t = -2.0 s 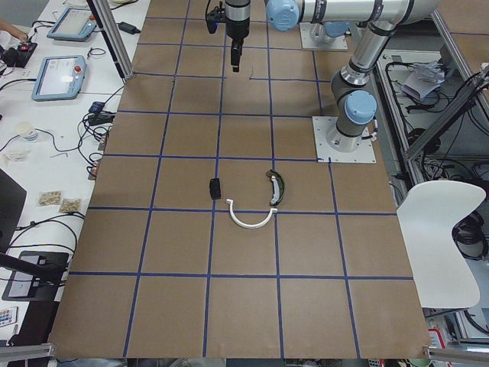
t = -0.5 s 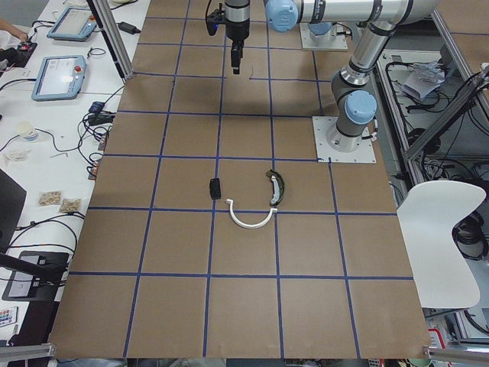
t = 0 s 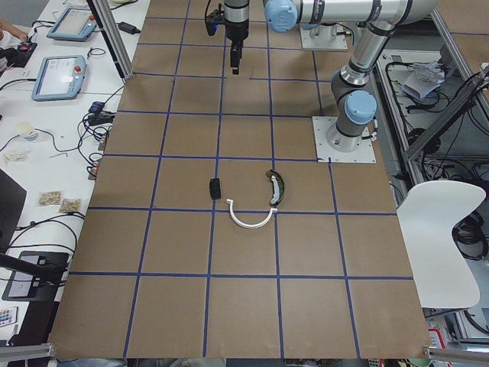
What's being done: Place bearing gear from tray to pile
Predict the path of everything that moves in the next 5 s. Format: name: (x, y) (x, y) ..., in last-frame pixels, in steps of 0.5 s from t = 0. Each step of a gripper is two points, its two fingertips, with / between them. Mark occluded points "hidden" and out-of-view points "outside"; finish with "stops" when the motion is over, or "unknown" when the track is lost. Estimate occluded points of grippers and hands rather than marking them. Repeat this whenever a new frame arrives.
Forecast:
robot's right gripper: outside outside outside outside outside outside outside outside outside (242, 11)/(242, 8) (236, 54)/(236, 51)

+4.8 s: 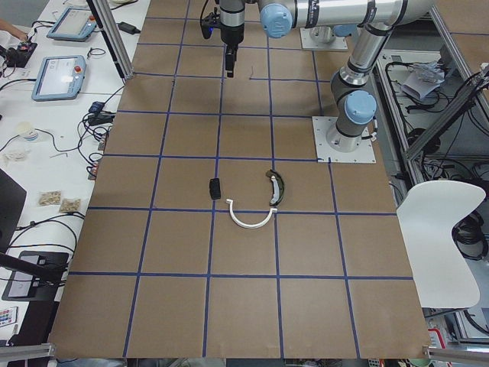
small black bearing gear: hidden (238, 67) (237, 70) (237, 74) (237, 77) (237, 77) (237, 77) (237, 78) (236, 78) (230, 81) (220, 87)
robot's left gripper: (231, 78)/(234, 63) (230, 81)/(233, 66) (230, 81)/(233, 66) (230, 81)/(232, 66) (226, 75)/(229, 61) (227, 76)/(231, 64) (233, 79)/(238, 67) (235, 82)/(240, 71) (235, 84)/(240, 74) (236, 82)/(238, 78) (233, 80)/(234, 77)
robot's right gripper: (239, 34)/(239, 32) (238, 68)/(238, 65) (241, 74)/(241, 71) (235, 50)/(232, 40) outside outside outside outside outside outside outside

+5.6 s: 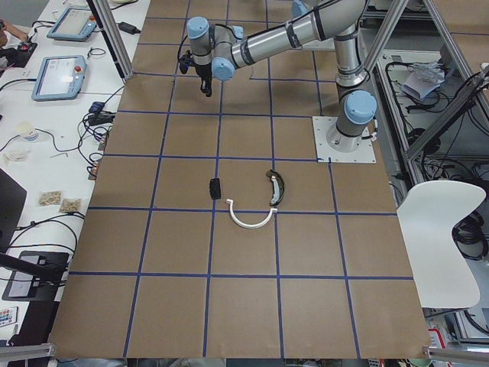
small black bearing gear: (207, 93) (216, 136) (225, 179) hidden hidden hidden hidden hidden (241, 193) stops
small black bearing gear: hidden hidden hidden hidden (228, 34) (236, 88) (238, 98) (240, 107) (241, 113) stops
robot's left gripper: (209, 97)/(210, 93) (207, 134)/(208, 130) (227, 182)/(227, 177) (241, 197)/(240, 191) (242, 195)/(242, 190) (242, 196)/(241, 187) (228, 182)/(227, 163) (213, 141)/(216, 125) (222, 118)/(221, 104) (234, 113)/(231, 100) (241, 117)/(237, 103)
robot's right gripper: outside outside outside outside (229, 39)/(229, 36) (234, 66)/(234, 63) (232, 57)/(231, 49) (234, 6)/outside outside outside outside

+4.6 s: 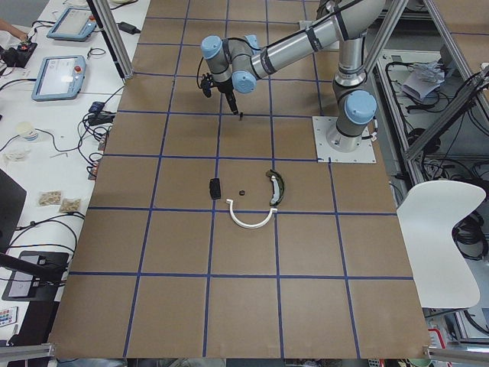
small black bearing gear: (241, 115) (241, 116) (242, 117) (242, 119) (239, 118) (235, 117) (231, 116) (236, 150) (239, 181) (240, 183) (241, 185)
robot's left gripper: (237, 114)/(233, 101) (242, 118)/(239, 105) (244, 121)/(240, 108) (244, 121)/(242, 109) (244, 122)/(242, 112) (243, 119)/(242, 115) (234, 120)/(233, 116) (231, 149)/(231, 145) (245, 182)/(245, 176) (245, 190)/(245, 185) (244, 190)/(244, 184)

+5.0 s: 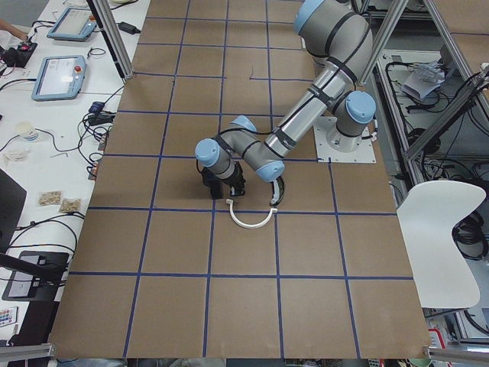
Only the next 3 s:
robot's left gripper: (244, 191)/(244, 184) (237, 187)/(238, 171) (219, 146)/(220, 130) (219, 98)/(221, 81) (229, 71)/(231, 56) (233, 68)/(236, 53) (235, 68)/(237, 53)

